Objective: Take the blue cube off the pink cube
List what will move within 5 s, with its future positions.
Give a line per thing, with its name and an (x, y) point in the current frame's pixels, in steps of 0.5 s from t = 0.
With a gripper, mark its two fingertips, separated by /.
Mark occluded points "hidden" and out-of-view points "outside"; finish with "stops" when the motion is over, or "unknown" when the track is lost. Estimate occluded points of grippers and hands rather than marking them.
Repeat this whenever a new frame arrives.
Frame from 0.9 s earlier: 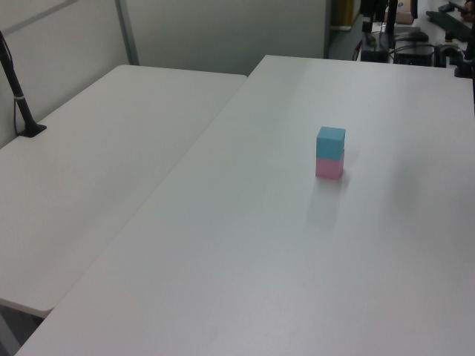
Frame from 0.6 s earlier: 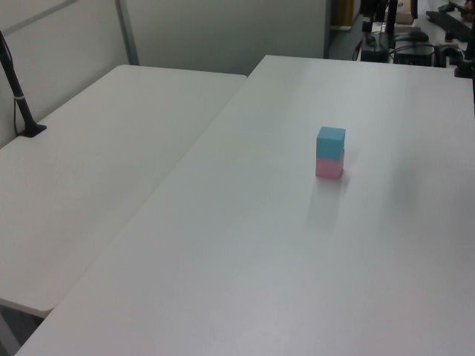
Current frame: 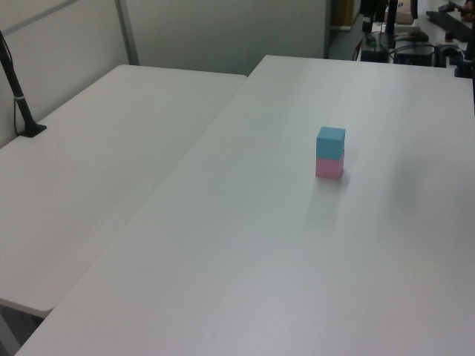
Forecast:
blue cube: (331, 143) (331, 143) (331, 143) (331, 143) (331, 143) (330, 144) (326, 122) (312, 120) (304, 132) stops
gripper: (381, 22)/(369, 33) (376, 30)/(378, 41) (367, 68)/(365, 82) (353, 103)/(348, 118) (340, 124)/(332, 139) (336, 138)/(332, 148) (333, 117)/(329, 125) (318, 115)/(315, 122) (309, 127)/(307, 135) (310, 115)/(305, 129) (338, 62)/(323, 74)

